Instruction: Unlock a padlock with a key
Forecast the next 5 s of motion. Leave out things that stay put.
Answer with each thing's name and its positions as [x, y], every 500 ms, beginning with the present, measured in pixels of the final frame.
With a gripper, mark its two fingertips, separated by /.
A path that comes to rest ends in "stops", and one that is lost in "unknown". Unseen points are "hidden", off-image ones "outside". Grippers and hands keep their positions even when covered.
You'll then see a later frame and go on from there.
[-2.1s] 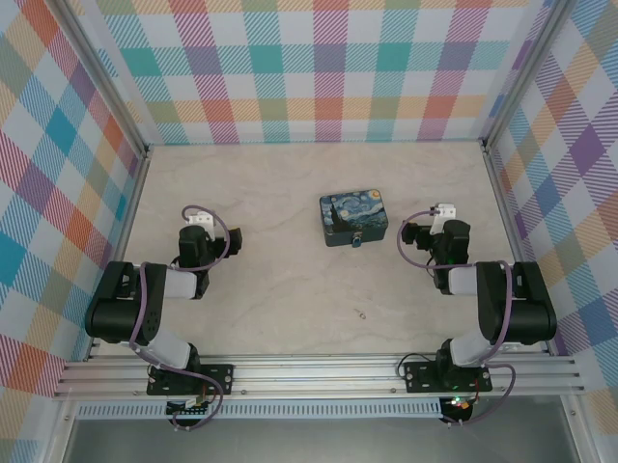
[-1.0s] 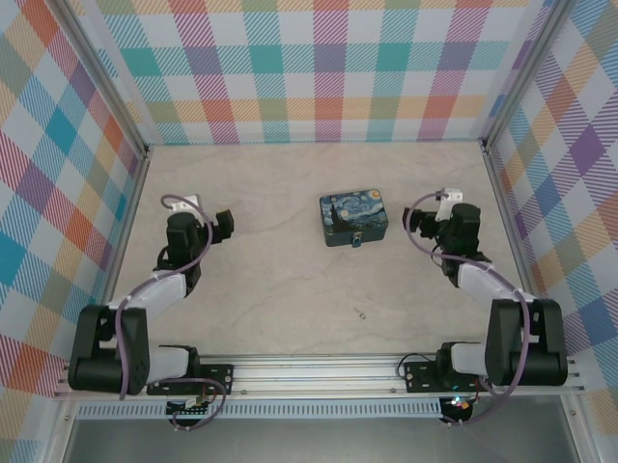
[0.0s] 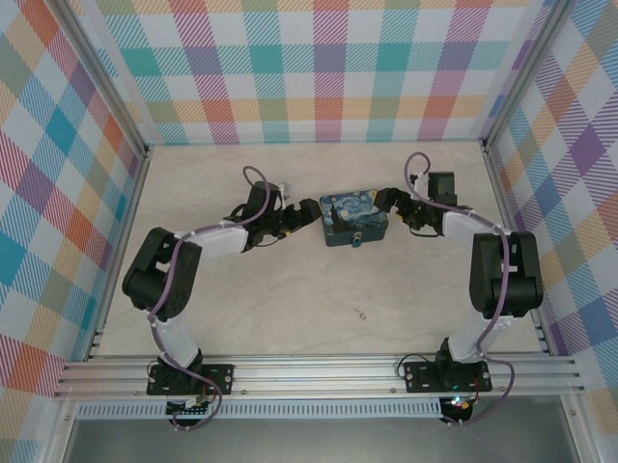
Starry Night tin box: [353, 217] [351, 219] [326, 237] [324, 239] stops
small padlock: [356, 241] [352, 243] [322, 261] [319, 264] stops
small metal key: [360, 313] [360, 313] [360, 313] [360, 313] [360, 313] [360, 313] [360, 313] hidden hidden [292, 247] [289, 243]
robot's left gripper: [300, 222]/[322, 211] [321, 216]/[342, 206] [300, 225]/[323, 216] [269, 213]/[294, 203] [249, 224]/[275, 216] [239, 230]/[266, 221] [238, 231]/[264, 222] [237, 231]/[263, 221] [241, 230]/[266, 221] [274, 213]/[285, 216] [288, 214]/[291, 217]
robot's right gripper: [374, 199]/[395, 210] [357, 203]/[377, 211] [336, 233]/[357, 238] [343, 243]/[369, 246] [353, 294]/[374, 296] [351, 310]/[366, 309] [354, 312]/[364, 311] [357, 311]/[358, 311] [345, 295]/[345, 295] [302, 248]/[302, 248] [293, 240]/[293, 239]

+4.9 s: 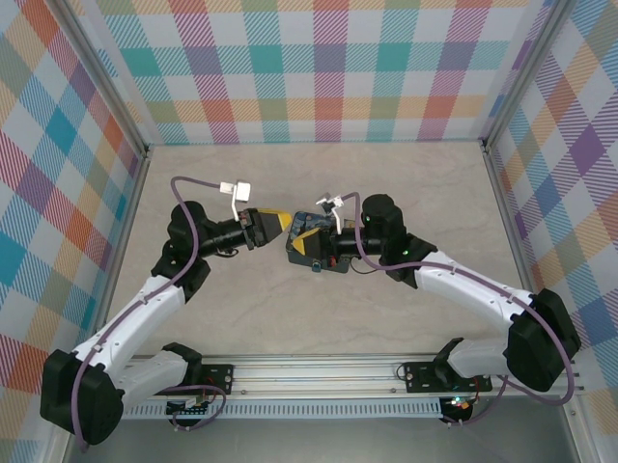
small metal key: [290, 244] [289, 239] [291, 234] [297, 230] [291, 232] [291, 233] [293, 233] hidden hidden hidden hidden
robot's left gripper: [286, 213]/[290, 217] [292, 218]/[295, 221] [294, 220]/[294, 220] [297, 219]/[297, 219] [298, 218]/[298, 218] [297, 215]/[297, 216] [296, 215]/[298, 217] [278, 220]/[294, 227] [288, 269]/[304, 271] [300, 269]/[317, 275] [309, 258]/[324, 263]
robot's right gripper: [293, 240]/[293, 240] [293, 235]/[293, 235] [294, 231]/[294, 230] [301, 227]/[304, 220] [294, 231]/[295, 225] [293, 231]/[294, 228] [298, 230]/[298, 229] [316, 242]/[317, 242] [333, 244]/[334, 244] stops

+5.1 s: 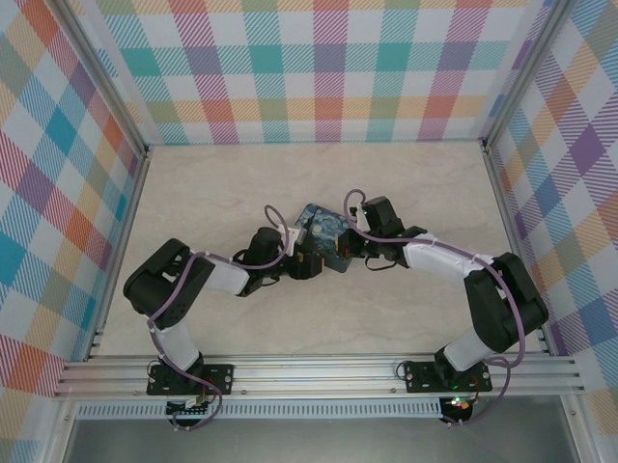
robot's left gripper: [311, 256]/[325, 261] [320, 253]/[330, 257] [323, 253]/[331, 256] [323, 253]/[329, 254] [326, 255]/[332, 255] [329, 253]/[334, 252] stops
robot's right gripper: [337, 243]/[337, 243] [337, 241]/[338, 241] [337, 241]/[338, 241] [337, 241]/[337, 241] [345, 246]/[345, 246] [348, 269]/[348, 269] [343, 273]/[343, 273] [340, 266]/[341, 266] [339, 263]/[339, 263] [338, 261]/[338, 261] [337, 258]/[338, 258]

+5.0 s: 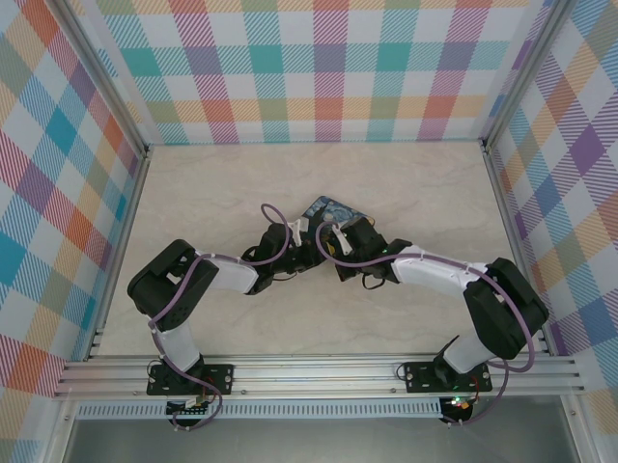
robot's left gripper: [331, 250]/[334, 249] [332, 248]/[334, 247] [332, 247]/[335, 246] [332, 246]/[335, 244] [333, 245]/[336, 244] [330, 251]/[341, 246] [313, 261]/[328, 250] [323, 264]/[331, 253] [331, 263]/[336, 257] [333, 259]/[334, 259] [332, 258]/[332, 257]
robot's right gripper: [337, 258]/[338, 258] [339, 254]/[339, 254] [339, 253]/[340, 253] [338, 251]/[338, 251] [337, 249]/[338, 249] [337, 255]/[338, 255] [337, 263]/[337, 263] [335, 265]/[336, 265] [335, 264]/[336, 264] [336, 264]/[340, 265] [346, 260]/[359, 255]

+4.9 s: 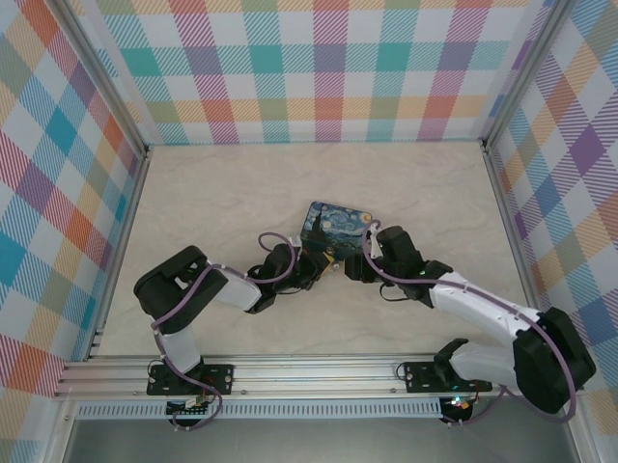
small padlock: [328, 258] [326, 252] [325, 250] [325, 249] [324, 248] hidden hidden [326, 247] stops
robot's left gripper: [332, 259]/[332, 259] [329, 251]/[329, 251] [330, 250]/[330, 250] [330, 250]/[330, 250] [330, 247]/[330, 247] stops
robot's right gripper: [344, 262]/[356, 260] [345, 258]/[358, 242] [343, 263]/[349, 247] [335, 260]/[339, 248] [334, 253]/[334, 251] [334, 252]/[334, 251] [333, 253]/[334, 252] [338, 253]/[350, 239] [332, 262]/[341, 242] [333, 256]/[337, 247] [332, 251]/[334, 246]

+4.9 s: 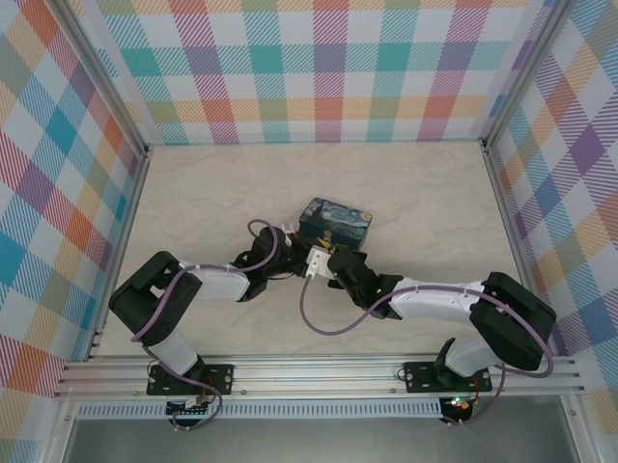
small padlock: [323, 244] hidden hidden hidden [316, 255] [318, 253] [319, 252] [320, 253] [323, 253] [325, 252] hidden
robot's left gripper: [327, 244]/[327, 244] [326, 243]/[327, 243] [326, 244]/[326, 244] [322, 252]/[322, 252] [318, 258]/[318, 258] [321, 258]/[324, 256] [318, 263]/[325, 258] [308, 257]/[321, 248] [321, 254]/[329, 249] [327, 251]/[334, 247] [333, 248]/[339, 245]
robot's right gripper: [332, 252]/[334, 247] [332, 248]/[332, 247] [328, 250]/[329, 250] [322, 269]/[334, 257] [341, 251]/[365, 245] [347, 236]/[372, 241] [344, 234]/[369, 239] [344, 233]/[369, 239] [341, 232]/[365, 237] [340, 232]/[362, 237] [338, 229]/[359, 234]

